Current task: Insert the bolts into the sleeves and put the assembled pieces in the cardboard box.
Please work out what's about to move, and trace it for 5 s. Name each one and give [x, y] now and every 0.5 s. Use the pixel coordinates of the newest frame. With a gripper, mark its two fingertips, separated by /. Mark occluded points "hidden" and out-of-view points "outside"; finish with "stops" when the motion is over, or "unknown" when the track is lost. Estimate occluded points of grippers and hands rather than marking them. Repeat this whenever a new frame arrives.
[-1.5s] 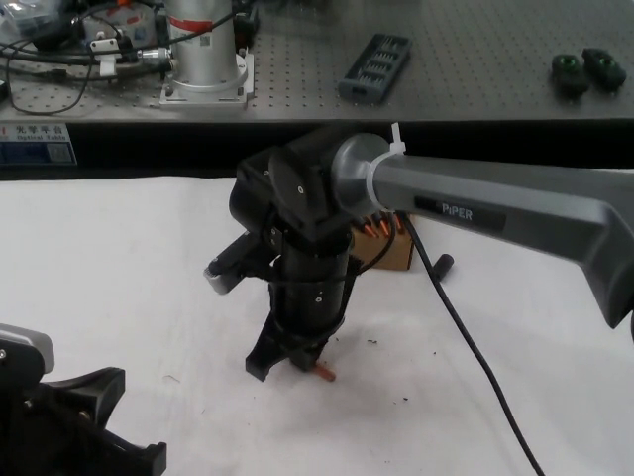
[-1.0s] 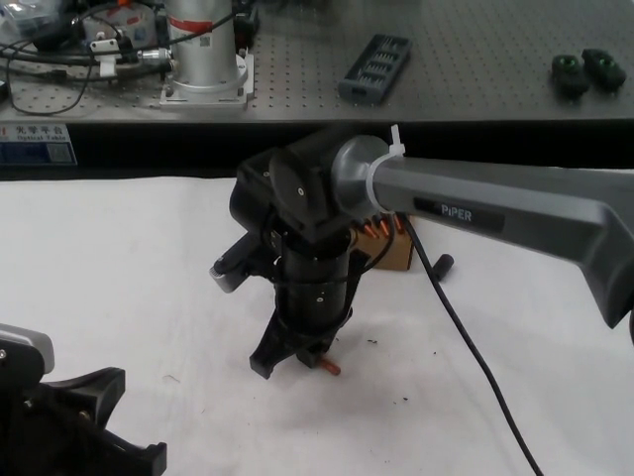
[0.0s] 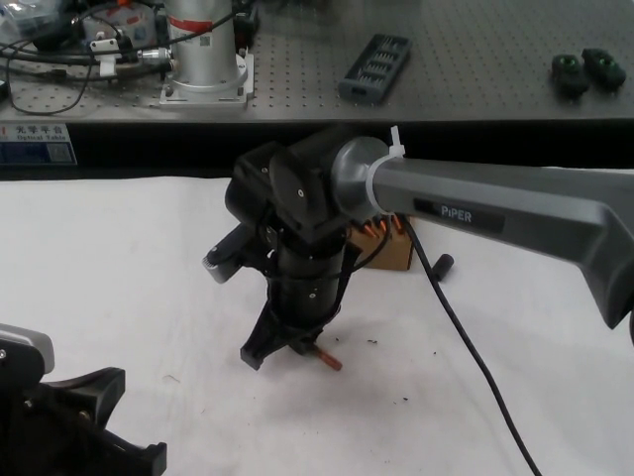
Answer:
copper bolt: [316, 352] [384, 344] [452, 337] [526, 417] hidden hidden hidden hidden hidden hidden hidden
left gripper: [113, 371]/[122, 377] [130, 374]/[140, 380] [147, 376]/[158, 384] [229, 329]/[257, 341] [313, 282]/[352, 303] [389, 244]/[432, 275] [415, 232]/[459, 265] [416, 249]/[451, 283] [409, 252]/[443, 288] [419, 261]/[440, 282] [427, 265]/[442, 277]
right gripper: [310, 341]/[301, 352] [381, 328]/[368, 342] [451, 314]/[435, 331] [526, 387]/[510, 403] outside outside outside outside outside outside outside

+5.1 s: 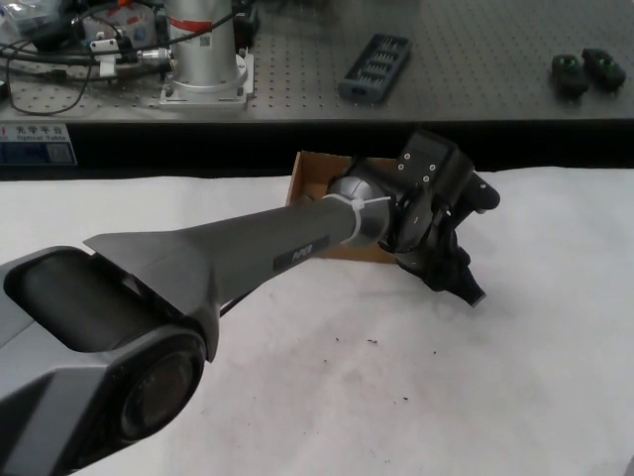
left gripper: [429, 266]/[443, 277] [393, 231]/[408, 242] [357, 196]/[373, 207] [315, 244]/[330, 256] [271, 313]/[285, 326] [227, 382]/[241, 396] [215, 397]/[229, 411] [211, 399]/[225, 414] [207, 400]/[220, 415] [221, 379]/[234, 394] [249, 331]/[263, 348]

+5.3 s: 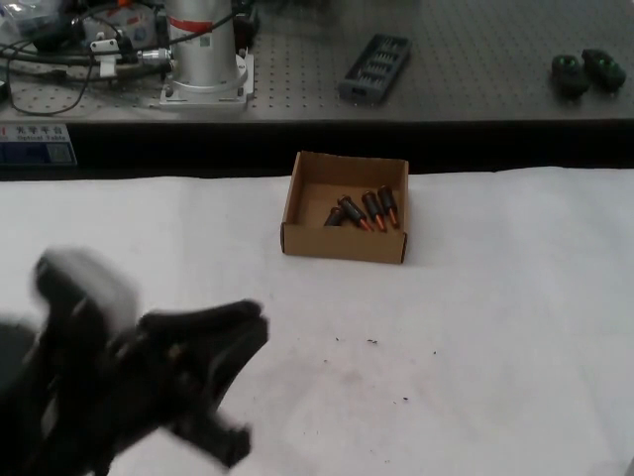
copper bolt: hidden [483, 339] [387, 333] [303, 329] [283, 345] [270, 372] [258, 399] [250, 415] [250, 411] [251, 394] [253, 378]
black sleeve: [248, 321] [229, 362] [229, 386] [243, 405] [252, 421] [258, 432] [265, 443] [263, 448] [263, 446] stops
left gripper: [252, 306]/[265, 328] [228, 345]/[244, 372] [226, 367]/[244, 397] [242, 386]/[258, 418] [252, 401]/[267, 435] [257, 411]/[272, 447] [262, 421]/[277, 459] [261, 428]/[277, 464] [261, 426]/[277, 462] [261, 424]/[277, 460] [261, 421]/[277, 458]
right gripper: outside [491, 310]/[473, 339] [389, 306]/[376, 333] [302, 303]/[292, 332] [281, 318]/[272, 349] [267, 343]/[260, 375] [254, 368]/[248, 401] [244, 383]/[239, 419] [245, 379]/[239, 415] [247, 364]/[240, 399] [250, 349]/[241, 383]

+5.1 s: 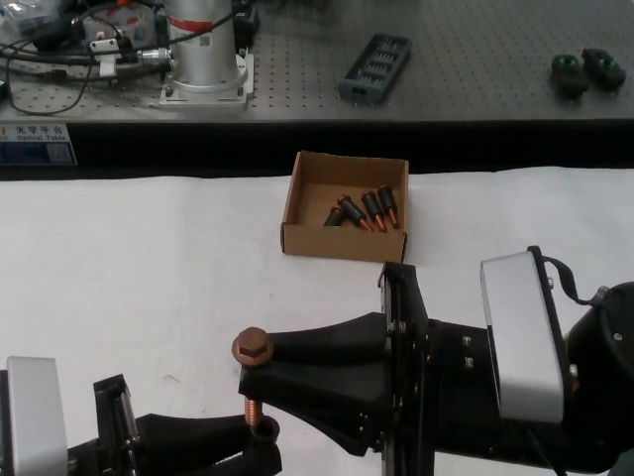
copper bolt: [254, 375] [251, 383] [251, 381] [253, 373] [253, 376] [253, 377] [243, 369] [232, 360] [236, 325] [300, 189] [338, 107]
black sleeve: [265, 441] [262, 443] [260, 437] [255, 420] [254, 424] [250, 410] [242, 387] [232, 363] [224, 344] hidden hidden
left gripper: [261, 420]/[277, 457] [259, 422]/[274, 459] [257, 417]/[273, 453] [253, 399]/[270, 435] [252, 404]/[269, 439] [248, 388]/[266, 426] [240, 366]/[258, 400] [230, 343]/[250, 371] [234, 299]/[254, 321] [297, 169]/[313, 184] [332, 117]/[346, 128]
right gripper: [251, 346]/[242, 380] [247, 356]/[239, 389] [247, 354]/[238, 386] [249, 345]/[240, 378] [249, 349]/[240, 381] [248, 352]/[238, 385] [312, 312]/[291, 378] [392, 261]/[357, 369] [471, 218]/[417, 352] [546, 209]/[454, 300] [593, 203]/[477, 269]

